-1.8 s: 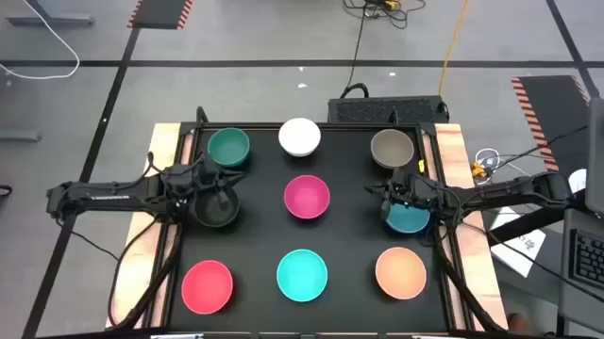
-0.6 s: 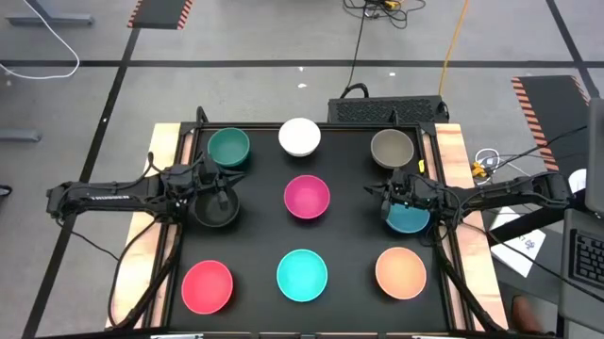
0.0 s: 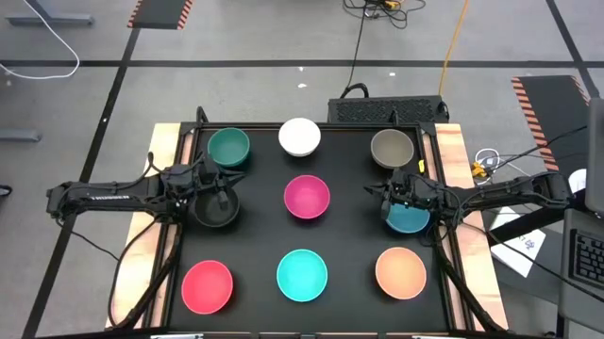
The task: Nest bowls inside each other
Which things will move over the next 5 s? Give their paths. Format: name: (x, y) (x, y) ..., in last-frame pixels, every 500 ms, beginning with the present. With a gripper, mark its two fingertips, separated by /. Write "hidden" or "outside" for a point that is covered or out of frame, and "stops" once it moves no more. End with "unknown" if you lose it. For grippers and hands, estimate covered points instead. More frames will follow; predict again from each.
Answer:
left gripper: (246, 175)/(245, 172) (246, 175)/(245, 172) (246, 175)/(245, 172) (246, 175)/(245, 172) (246, 175)/(245, 172) (246, 175)/(245, 172) (246, 176)/(245, 173) (246, 174)/(245, 171) (246, 172)/(245, 169) (243, 167)/(242, 164) (239, 159)/(237, 156)

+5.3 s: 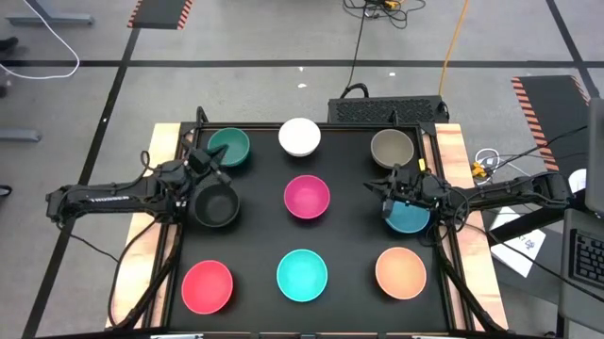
left gripper: (228, 147)/(226, 144) (223, 136)/(221, 133) (233, 137)/(226, 132) (233, 144)/(222, 137) (232, 155)/(221, 145) (230, 160)/(220, 147) (227, 163)/(222, 150) (225, 164)/(223, 151) (224, 164)/(224, 152) (222, 163)/(224, 154) (221, 161)/(222, 157)
right gripper: (363, 185)/(364, 182) (362, 187)/(363, 186) (362, 192)/(362, 189) (361, 194)/(361, 188) stops

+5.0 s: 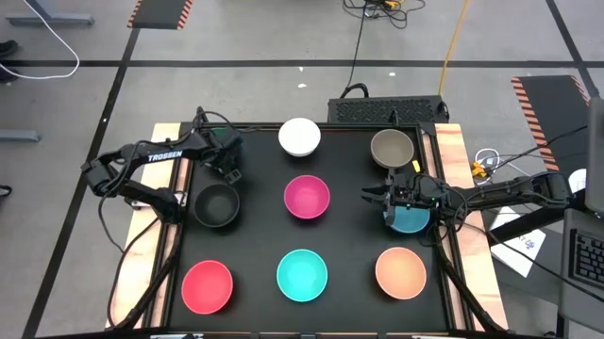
dark green bowl: (221, 145) (223, 137) (227, 139) (236, 147) (247, 162) (257, 177) (267, 193) (280, 213) (285, 230) (288, 245) (291, 256)
left gripper: (221, 161)/(222, 157) (223, 153)/(224, 150) (227, 155)/(227, 152) (233, 163)/(234, 160) (243, 177)/(244, 174) (250, 192)/(251, 189) (258, 208)/(260, 205) (267, 228)/(269, 224) (273, 244)/(275, 240) (275, 259)/(277, 255) (278, 270)/(281, 266)

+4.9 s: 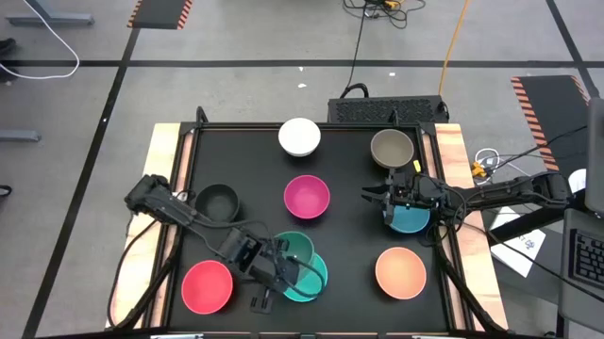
dark green bowl: (291, 256) (293, 253) (297, 259) (297, 260) (298, 264) (301, 271) (301, 266) (301, 259) (302, 258) (303, 261) (303, 264)
left gripper: (277, 270)/(280, 266) (281, 268)/(284, 264) (285, 272)/(287, 269) (286, 275)/(288, 271) (287, 279)/(290, 275) (290, 286)/(293, 283) (291, 282)/(294, 278) (292, 276)/(294, 272) (292, 276)/(294, 271) (292, 278)/(295, 274) (293, 281)/(296, 277)

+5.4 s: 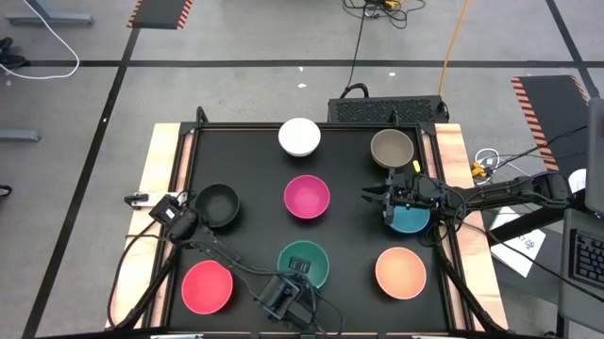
left gripper: (293, 282)/(296, 279) (286, 282)/(296, 272) (277, 279)/(293, 268) (263, 264)/(283, 256) (247, 239)/(266, 229) (222, 214)/(234, 198) (216, 212)/(225, 194) (216, 214)/(223, 196) (214, 217)/(221, 200) (211, 221)/(218, 205) (209, 222)/(214, 212)

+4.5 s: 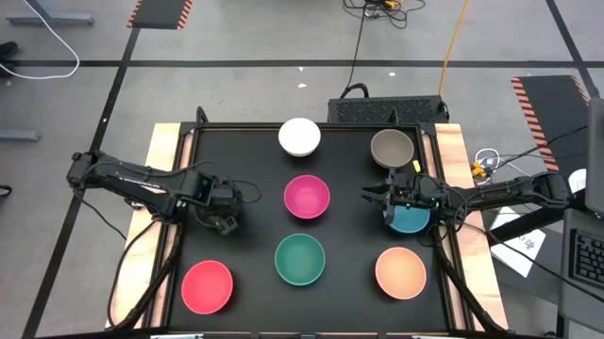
black bowl: (216, 205) (216, 205) (216, 203) (220, 199) (229, 196) (240, 194) (247, 199) (265, 210) (282, 227) (292, 242) (293, 247)
left gripper: (211, 221)/(218, 205) (209, 222)/(214, 212) (210, 218)/(211, 215) (213, 215)/(215, 212) (221, 212)/(223, 208) (230, 209)/(232, 205) (237, 214)/(239, 210) (253, 224)/(256, 220) (270, 240)/(273, 236) (279, 256)/(282, 252) (281, 261)/(284, 257)

